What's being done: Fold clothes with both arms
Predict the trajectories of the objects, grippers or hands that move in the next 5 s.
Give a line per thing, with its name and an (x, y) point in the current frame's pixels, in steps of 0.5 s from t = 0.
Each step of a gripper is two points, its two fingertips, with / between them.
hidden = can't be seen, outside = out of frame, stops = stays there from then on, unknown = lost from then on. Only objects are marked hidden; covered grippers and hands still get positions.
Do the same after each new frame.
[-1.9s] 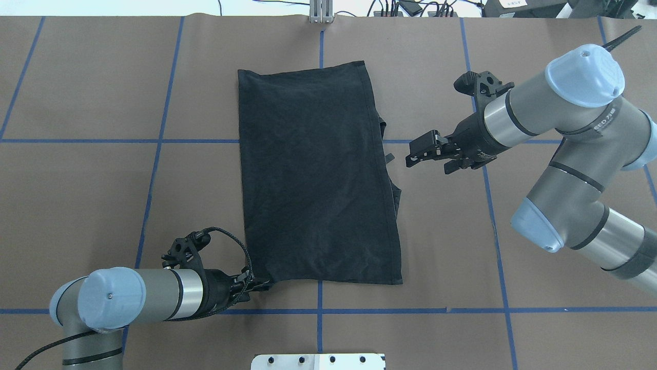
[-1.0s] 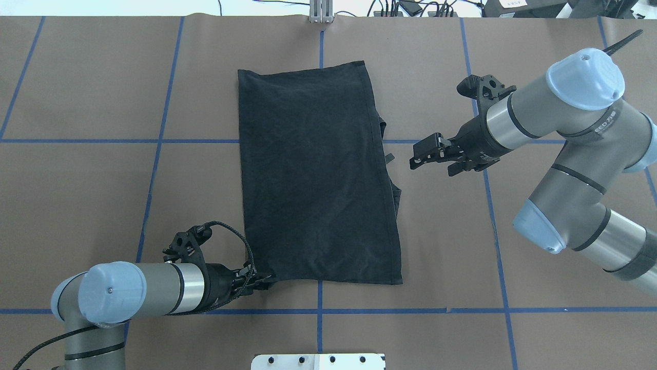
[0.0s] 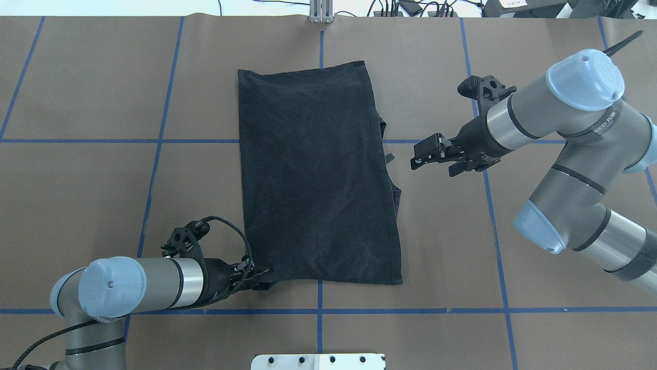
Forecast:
robot's left gripper: (250, 283)/(272, 269) (261, 278)/(269, 273) (266, 269)/(267, 269) stops
robot's right gripper: (413, 166)/(448, 172) (415, 168)/(450, 174) (410, 184)/(446, 192) (385, 227)/(420, 234) (376, 243)/(412, 248) (377, 244)/(413, 250) (378, 247)/(414, 253) (374, 255)/(410, 260) (371, 258)/(407, 264) (368, 261)/(405, 266) (363, 261)/(399, 266)

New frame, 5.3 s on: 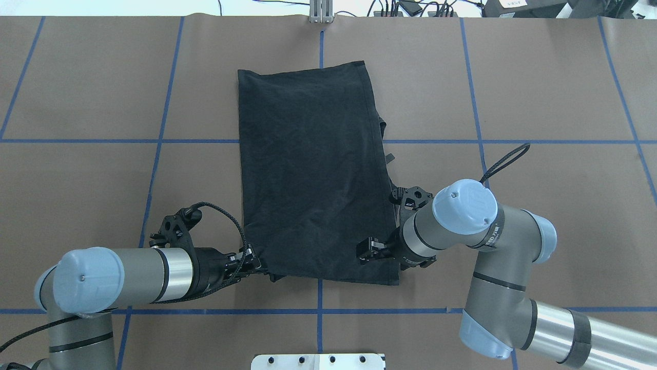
black garment: (316, 176) (316, 176) (316, 176) (316, 176) (316, 176) (316, 176) (316, 177) (323, 190) (329, 201) (330, 191) (331, 175)
robot's left gripper: (264, 266)/(265, 265) (265, 266)/(266, 265) (265, 266)/(266, 265) (265, 266)/(266, 265) (265, 265)/(266, 265) (265, 265)/(266, 265) (265, 266)/(266, 265) (262, 268)/(263, 267) (263, 279)/(264, 278) (272, 263)/(272, 262) (285, 185)/(285, 185)
robot's right gripper: (363, 261)/(400, 266) (365, 260)/(401, 265) (366, 261)/(400, 265) (368, 261)/(400, 266) (372, 263)/(393, 266) (380, 264)/(383, 264) (382, 264)/(382, 264) (400, 297)/(400, 297) (403, 310)/(404, 310) (413, 260)/(413, 260) (401, 192)/(401, 192)

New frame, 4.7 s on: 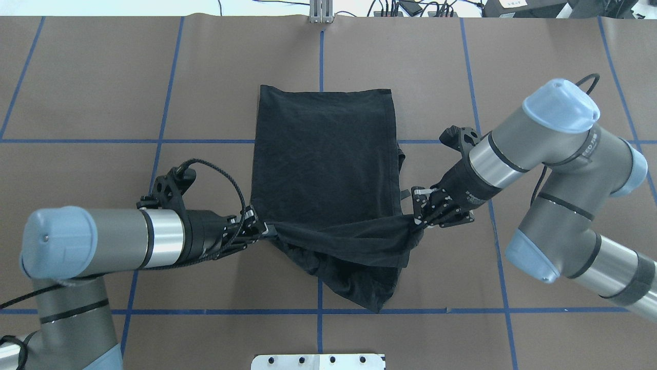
black garment: (331, 186) (331, 168) (327, 152) (327, 144) (327, 137) (322, 129) stops
robot's left gripper: (274, 233)/(275, 232) (284, 153)/(285, 152) (268, 102)/(269, 101) (273, 88)/(274, 87) (267, 82)/(267, 81) (270, 69)/(271, 68) (271, 67)/(272, 65) (268, 68)/(280, 52) (249, 55)/(270, 25) (244, 59)/(267, 31) (236, 61)/(261, 34)
robot's right gripper: (412, 231)/(412, 231) (392, 167)/(393, 167) (387, 101)/(387, 101) (380, 71)/(380, 71) (375, 72)/(376, 72) (378, 77)/(378, 77) (381, 83)/(381, 83) (384, 78)/(385, 79) (382, 55)/(402, 67) (357, 62)/(389, 78) (345, 84)/(379, 94)

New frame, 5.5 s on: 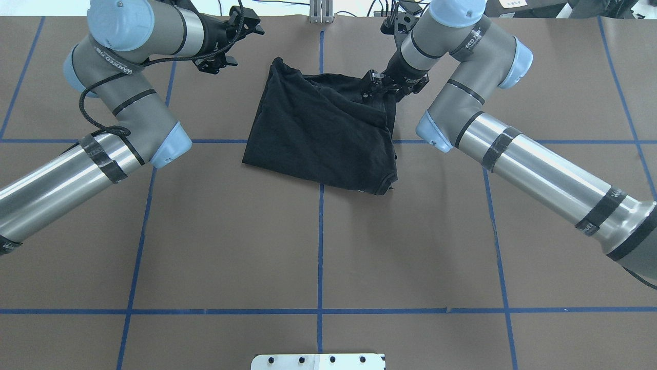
robot's left gripper: (237, 60)/(261, 32) (238, 60)/(262, 31) (238, 60)/(262, 31) (239, 60)/(263, 32) (239, 61)/(264, 32) (240, 61)/(264, 32) (240, 60)/(264, 32) (238, 61)/(263, 32) (196, 87)/(224, 63) (114, 83)/(152, 77) (15, 64)/(56, 73)
robot's right gripper: (365, 101)/(395, 100) (373, 108)/(391, 106) (366, 118)/(381, 115) (368, 119)/(381, 116) (377, 112)/(378, 111) (384, 100)/(384, 100) (391, 105)/(392, 105) (386, 93)/(401, 91) (428, 57)/(464, 56) (525, 80)/(563, 76) (598, 98)/(637, 93)

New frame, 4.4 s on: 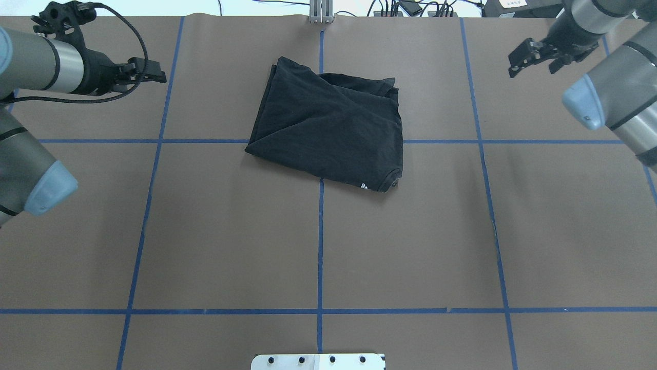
robot's left gripper: (127, 86)/(163, 78) (28, 65)/(70, 73) outside/(3, 86) outside outside outside outside outside outside stops
robot's right gripper: (512, 75)/(549, 72) (590, 97)/(629, 92) (638, 100)/outside outside outside outside outside outside outside outside outside

